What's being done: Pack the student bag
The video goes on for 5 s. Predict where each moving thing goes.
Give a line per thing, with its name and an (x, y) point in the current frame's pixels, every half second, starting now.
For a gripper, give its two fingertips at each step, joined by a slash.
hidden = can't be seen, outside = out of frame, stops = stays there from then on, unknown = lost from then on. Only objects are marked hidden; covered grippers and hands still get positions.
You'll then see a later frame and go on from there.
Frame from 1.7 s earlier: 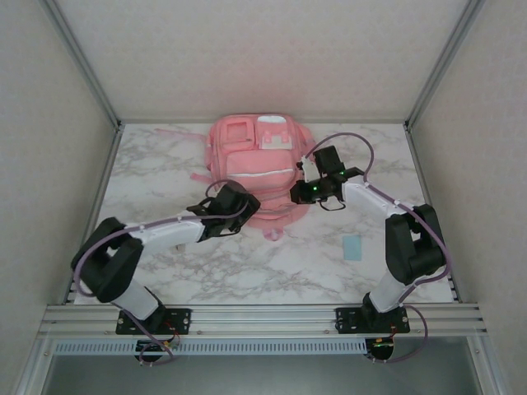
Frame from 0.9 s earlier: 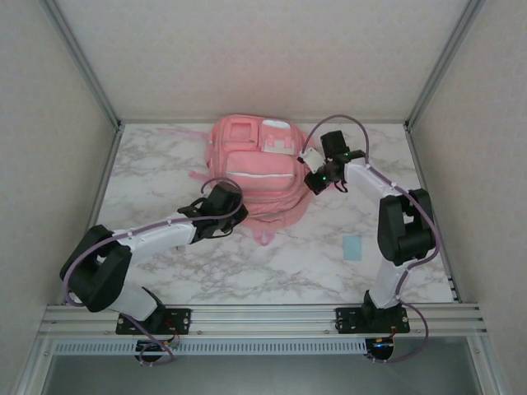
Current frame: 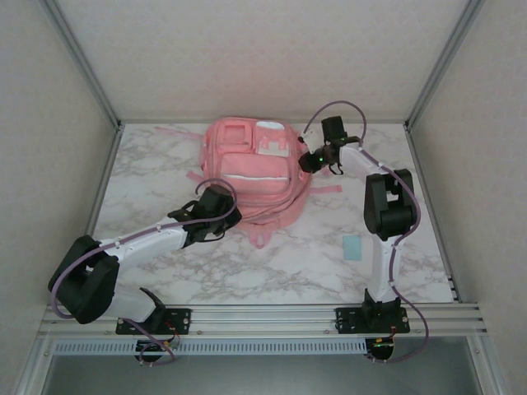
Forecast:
pink backpack: (254, 173) (254, 174) (254, 174) (254, 173) (254, 172) (253, 171) (252, 170) (258, 169) (264, 168) stops
left gripper: (239, 212)/(237, 217) (238, 214)/(236, 219) (239, 214)/(237, 219) (241, 212)/(239, 218) (240, 209)/(239, 215) (235, 207)/(234, 214) (231, 207)/(230, 212) (247, 204)/(245, 211) (263, 202)/(261, 210) (276, 199)/(273, 208) (282, 196)/(278, 205)
right gripper: (301, 162)/(306, 169) (293, 159)/(295, 167) (282, 165)/(283, 173) (277, 180)/(278, 188) (281, 193)/(282, 200) (276, 170)/(277, 179) (277, 172)/(278, 179) (277, 174)/(279, 182) (278, 176)/(281, 184) stops

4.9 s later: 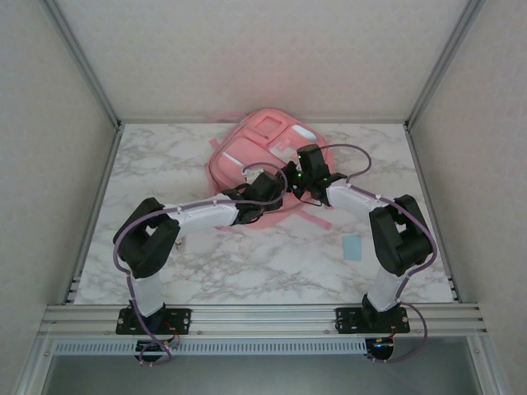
pink backpack: (268, 168) (268, 167) (268, 167) (268, 168) (270, 172) (271, 175) (271, 178) (276, 179) (276, 184) stops
left gripper: (282, 197)/(278, 206) (281, 192)/(278, 201) (279, 191)/(277, 199) (271, 199)/(268, 207) (254, 195)/(252, 206) (238, 192)/(236, 205) (228, 191)/(224, 202) (245, 197)/(236, 212) (261, 202)/(249, 220) (262, 211)/(252, 226) (260, 213)/(251, 227)
right gripper: (282, 175)/(285, 185) (282, 174)/(285, 185) (282, 174)/(286, 185) (283, 175)/(287, 185) (288, 176)/(291, 185) (293, 177)/(294, 184) (293, 178)/(295, 185) (300, 165)/(301, 172) (310, 172)/(311, 180) (312, 186)/(316, 194) (313, 195)/(319, 204)

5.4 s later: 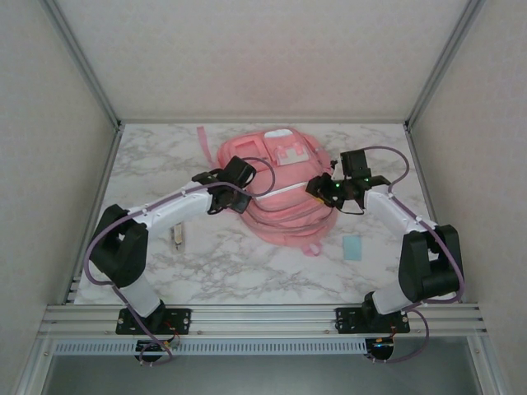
left gripper: (249, 198)/(242, 211) (269, 200)/(259, 215) (292, 216)/(282, 225) (289, 207)/(279, 218) (284, 190)/(278, 201) (279, 177)/(274, 188) (274, 171)/(271, 181) stops
right gripper: (308, 188)/(314, 196) (320, 169)/(315, 183) (343, 179)/(337, 195) (343, 196)/(336, 211) (335, 222)/(372, 244) (333, 230)/(368, 246) (332, 234)/(366, 248) (328, 241)/(368, 259) (324, 246)/(364, 267) (325, 246)/(365, 262) (331, 249)/(363, 258)

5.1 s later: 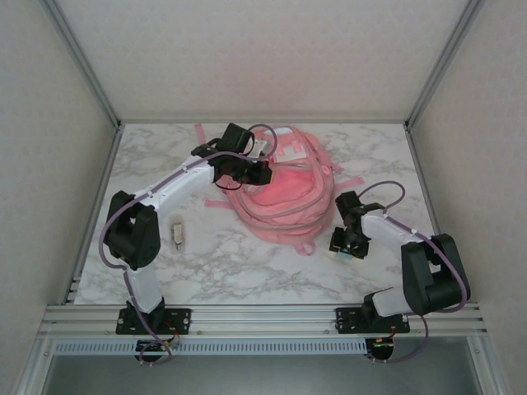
light blue pad: (346, 249) hidden hidden (289, 184) (286, 184) hidden hidden hidden hidden hidden hidden
small cream item in clear packaging: (178, 235) (178, 235) (178, 235) (178, 235) (178, 235) (178, 235) (178, 235) (178, 235) (178, 235) (182, 221) (199, 195)
left gripper: (271, 171)/(268, 181) (271, 169)/(269, 178) (272, 165)/(270, 174) (273, 161)/(272, 170) (272, 160)/(271, 170) (269, 160)/(270, 174) (234, 176)/(236, 193) (201, 204)/(205, 220) (188, 220)/(191, 233) (186, 210)/(189, 219) (200, 182)/(203, 190)
right gripper: (333, 250)/(361, 258) (324, 220)/(349, 233) (304, 195)/(328, 210) (279, 181)/(307, 198) (280, 178)/(305, 196) (285, 172)/(292, 189) (288, 173)/(287, 189) (287, 176)/(285, 191) (287, 176)/(284, 191) (275, 181)/(273, 196) (225, 202)/(226, 217)

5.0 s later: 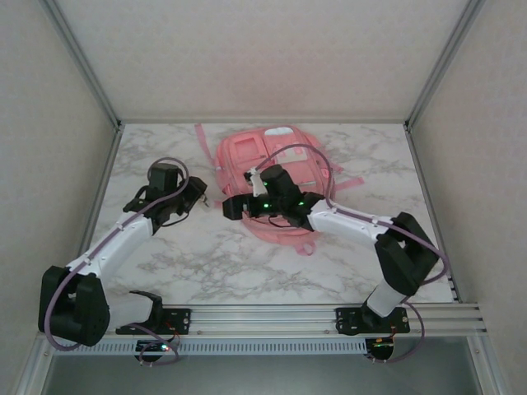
small cream item in clear packaging: (199, 195) (208, 197) (215, 193) (273, 174) (333, 170) (345, 177) (341, 181) (329, 186) (312, 189) (297, 188) (294, 189)
left gripper: (200, 182)/(203, 190) (208, 183)/(210, 191) (207, 170)/(215, 179) (236, 162)/(241, 175) (280, 180)/(275, 195) (298, 200)/(287, 213) (298, 203)/(288, 214) (292, 186)/(283, 197) (285, 172)/(280, 183) stops
right gripper: (225, 202)/(226, 217) (213, 202)/(215, 212) (218, 201)/(220, 211) (272, 186)/(272, 197) (327, 181)/(326, 193) (340, 186)/(339, 198) (337, 190)/(337, 202) (327, 194)/(327, 205) (310, 193)/(310, 203) (292, 184)/(293, 193) (298, 190)/(297, 200)

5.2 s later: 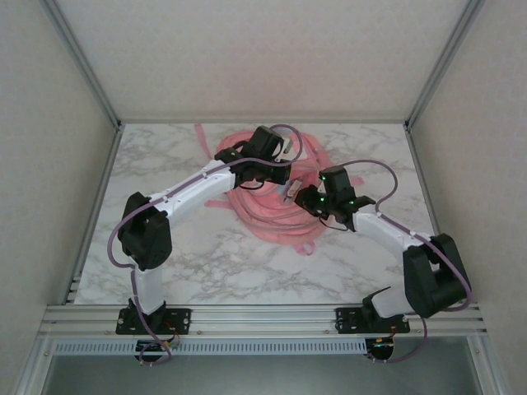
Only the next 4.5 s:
left gripper: (289, 170)/(284, 183) (287, 167)/(283, 180) (266, 167)/(263, 183) (252, 175)/(249, 190) (270, 192)/(268, 206) (274, 197)/(272, 210) (253, 185)/(253, 199) (239, 177)/(240, 191) (241, 184)/(239, 197) (242, 184)/(239, 197)
right gripper: (300, 193)/(298, 203) (290, 186)/(289, 196) (294, 188)/(292, 200) (298, 191)/(297, 204) (300, 191)/(297, 205) (294, 195)/(292, 209) (279, 204)/(278, 218) (262, 205)/(261, 218) (243, 191)/(240, 201) (242, 191)/(239, 201)

